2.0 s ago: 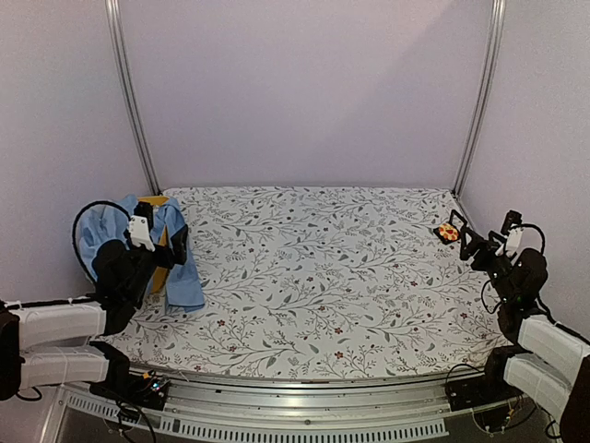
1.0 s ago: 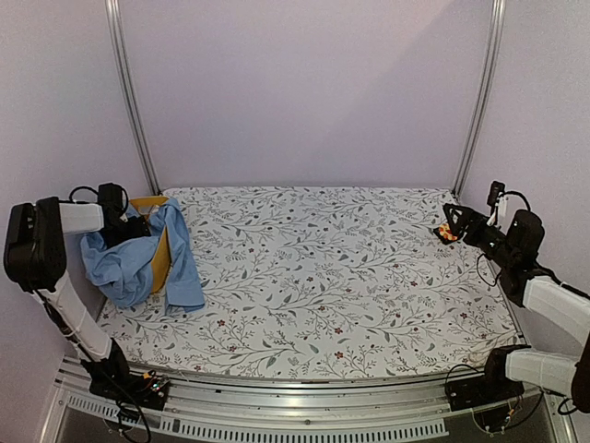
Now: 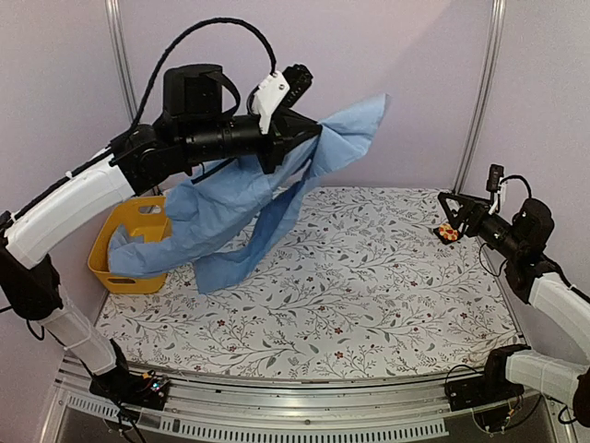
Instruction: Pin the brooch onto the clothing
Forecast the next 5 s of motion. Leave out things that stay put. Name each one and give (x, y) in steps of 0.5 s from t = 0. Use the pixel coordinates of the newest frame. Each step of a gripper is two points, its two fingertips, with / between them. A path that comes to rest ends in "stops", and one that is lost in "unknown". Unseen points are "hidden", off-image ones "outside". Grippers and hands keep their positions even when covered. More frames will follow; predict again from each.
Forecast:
light blue button-up shirt: (238, 205) (279, 253) (278, 260) (275, 251) (308, 199) (342, 175) (327, 244) (321, 275) (321, 275) (321, 275) (316, 206)
robot's left gripper: (317, 126)/(317, 126) (312, 163)/(312, 163) (300, 185)/(300, 185) (288, 169)/(288, 169) (276, 105)/(276, 105) (292, 122)/(292, 122) (267, 189)/(270, 189) (253, 201)/(272, 202) (227, 279)/(254, 282) (241, 295)/(254, 298) (236, 176)/(236, 176)
robot's right gripper: (440, 195)/(457, 196) (428, 197)/(443, 197) (349, 273)/(371, 272) (340, 270)/(342, 271) (387, 123)/(387, 123) (446, 59)/(446, 59) (348, 148)/(356, 148) (349, 193)/(371, 192) (357, 301)/(384, 295) (366, 314)/(370, 314) (371, 155)/(371, 155)

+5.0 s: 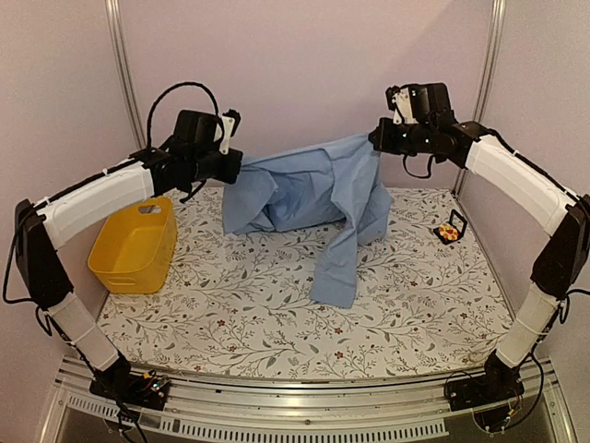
light blue button-up shirt: (315, 201) (297, 183) (311, 245) (312, 247) (312, 248) (308, 240) (294, 204) (305, 248) (308, 264) (310, 264) (310, 271)
robot's left gripper: (234, 160)/(234, 160) (225, 162)/(230, 165) (227, 278)/(247, 289) (293, 312)/(306, 333) (296, 322)/(304, 341) (293, 324)/(293, 324) (208, 157)/(208, 157) (186, 244)/(186, 244) (200, 266)/(200, 266) stops
robot's right gripper: (372, 138)/(372, 138) (376, 138)/(376, 138) (381, 167)/(381, 167) (377, 178)/(377, 178) (378, 179)/(378, 179) (379, 178)/(379, 178) (343, 113)/(343, 113) (347, 321)/(356, 318) (375, 282)/(396, 287) (356, 246)/(368, 248) (357, 237)/(357, 237)

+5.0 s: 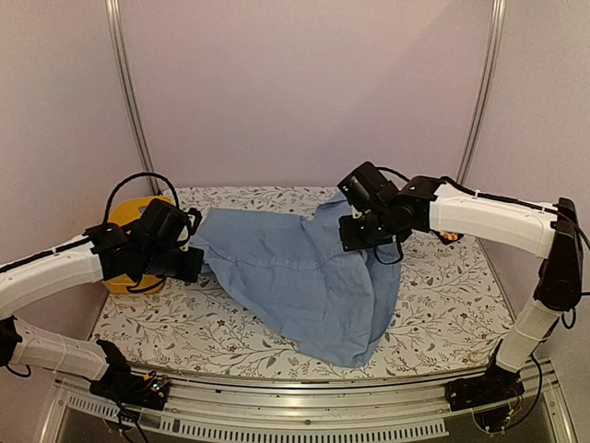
light blue button-up shirt: (310, 271) (310, 277) (311, 276) (311, 275) (314, 274) (321, 283) (326, 297) (315, 302) (315, 302) (315, 304) (315, 311)
robot's left gripper: (201, 265)/(201, 265) (201, 265)/(201, 265) (201, 266)/(201, 266) (203, 271)/(203, 271) (205, 273)/(205, 273) (222, 315)/(222, 315) (204, 357)/(207, 358) (223, 240)/(255, 245) (210, 238)/(236, 240) (225, 246)/(225, 246) (213, 259)/(213, 259)
robot's right gripper: (352, 238)/(352, 238) (276, 244)/(294, 240) (309, 254)/(320, 252) (321, 290)/(337, 292) (338, 277)/(338, 277) (422, 293)/(422, 293) (437, 321)/(442, 322) (401, 219)/(426, 225) (376, 240)/(390, 243) (398, 249)/(398, 249) (408, 255)/(413, 257)

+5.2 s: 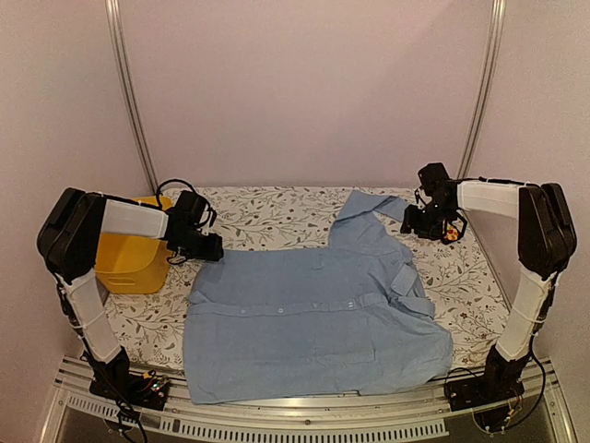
light blue button-up shirt: (314, 314) (314, 314) (314, 314) (313, 315) (312, 316) (312, 318) (312, 318) (311, 317) (316, 298) stops
robot's left gripper: (207, 253)/(223, 255) (216, 232)/(236, 236) (223, 230)/(244, 235) (222, 222)/(243, 228) (220, 211)/(243, 221) (221, 223)/(243, 232) (215, 245)/(237, 250) (208, 270)/(231, 273) (206, 255)/(228, 259) (204, 248)/(226, 254) (240, 246)/(257, 253)
robot's right gripper: (403, 230)/(419, 234) (394, 200)/(419, 204) (387, 207)/(396, 208) (380, 185)/(380, 185) (284, 192)/(284, 192) (255, 267)/(269, 258) (389, 200)/(408, 203) (395, 249)/(395, 249) (400, 207)/(400, 207) (397, 212)/(411, 212) (389, 210)/(402, 210)

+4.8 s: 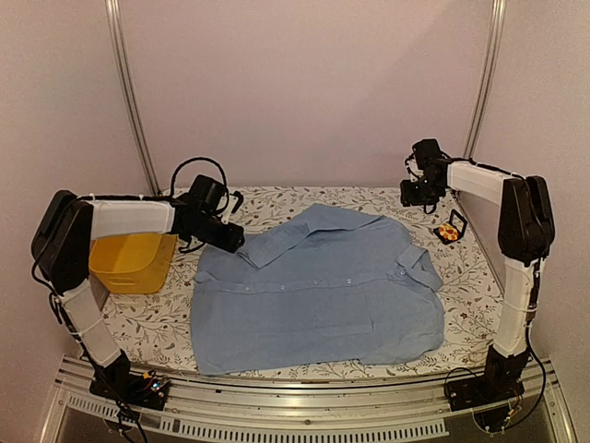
robot's left gripper: (226, 237)/(243, 244) (245, 256)/(254, 259) (241, 255)/(241, 255) (218, 257)/(218, 257) (210, 249)/(223, 253) (219, 295)/(231, 299) (199, 266)/(211, 267) (275, 294)/(285, 307) (369, 360)/(364, 379) (365, 364)/(360, 380) (364, 362)/(360, 379)
robot's right gripper: (400, 200)/(414, 200) (385, 256)/(394, 256) (392, 268)/(400, 269) (392, 268)/(400, 268) (393, 254)/(401, 255) (395, 289)/(400, 289) (393, 292)/(398, 292) (421, 295)/(437, 297) (426, 314)/(431, 315) (431, 274)/(431, 274) (412, 270)/(412, 270)

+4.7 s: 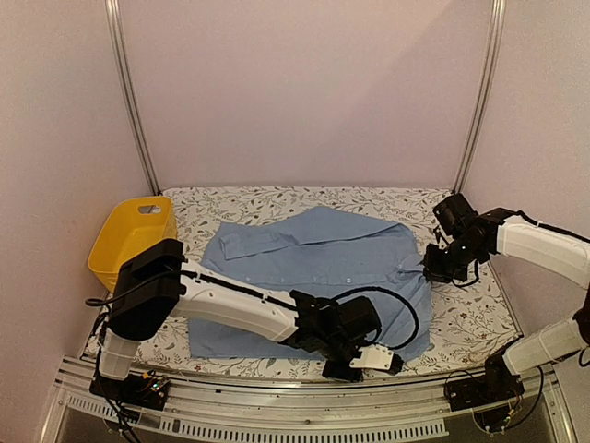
light blue button-up shirt: (312, 289) (311, 283) (312, 281) (313, 281) (311, 278) (317, 281) (318, 282) (310, 282) (295, 290) stops
robot's left gripper: (364, 364)/(360, 379) (362, 361)/(357, 378) (329, 321)/(329, 342) (272, 286)/(283, 299) (258, 280)/(271, 290) (253, 273)/(267, 280) (251, 272)/(265, 279) (244, 276)/(259, 282) (229, 283)/(245, 288) (271, 247)/(285, 255) (268, 241)/(282, 248)
robot's right gripper: (429, 276)/(429, 276) (399, 267)/(408, 267) (417, 246)/(435, 247) (430, 317)/(445, 318) (426, 328)/(426, 328) (417, 358)/(420, 358) (417, 312)/(428, 314) (422, 300)/(432, 303) (415, 296)/(426, 299) (389, 332)/(404, 334) (397, 342)/(397, 342)

